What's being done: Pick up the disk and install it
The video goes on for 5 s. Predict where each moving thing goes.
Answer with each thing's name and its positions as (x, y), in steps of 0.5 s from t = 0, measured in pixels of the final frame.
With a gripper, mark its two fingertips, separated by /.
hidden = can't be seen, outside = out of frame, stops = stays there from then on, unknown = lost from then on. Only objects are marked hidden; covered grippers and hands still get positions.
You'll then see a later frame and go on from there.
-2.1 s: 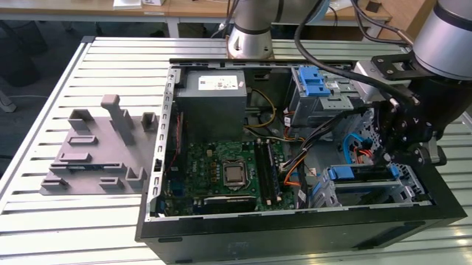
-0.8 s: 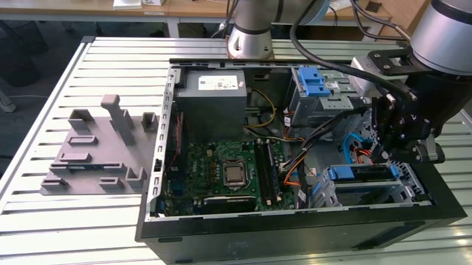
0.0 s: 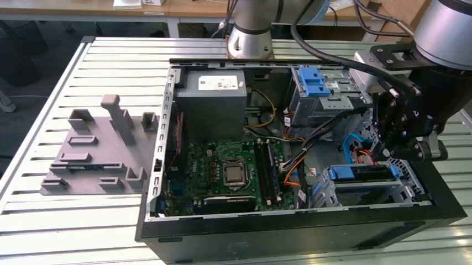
gripper: (379, 158)/(380, 158) (378, 157)/(378, 157) (374, 156)/(375, 156) (376, 153)/(376, 153) (374, 151)/(374, 151) (372, 147)/(372, 147) (370, 144)/(370, 144) (367, 140)/(369, 145) stops

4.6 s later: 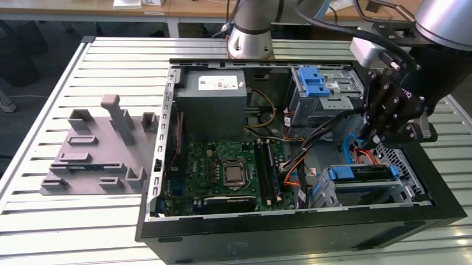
gripper: (365, 139)/(369, 146) (364, 139)/(367, 147) (363, 141)/(366, 147) (363, 141)/(364, 144) (362, 143)/(364, 147) (362, 143)/(364, 147) (362, 143)/(364, 147) (362, 144)/(364, 147) (361, 145)/(363, 149) (363, 152)/(365, 156) (364, 156)/(366, 160)

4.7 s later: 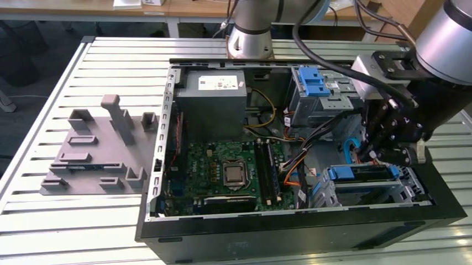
gripper: (364, 154)/(365, 158) (364, 157)/(366, 161) (365, 161)/(366, 164) (364, 162)/(366, 165) (364, 163)/(366, 166) (365, 163)/(367, 166) (365, 164)/(367, 167) (365, 165)/(366, 169) (365, 166)/(366, 169) (364, 164)/(367, 172) (366, 161)/(369, 169)

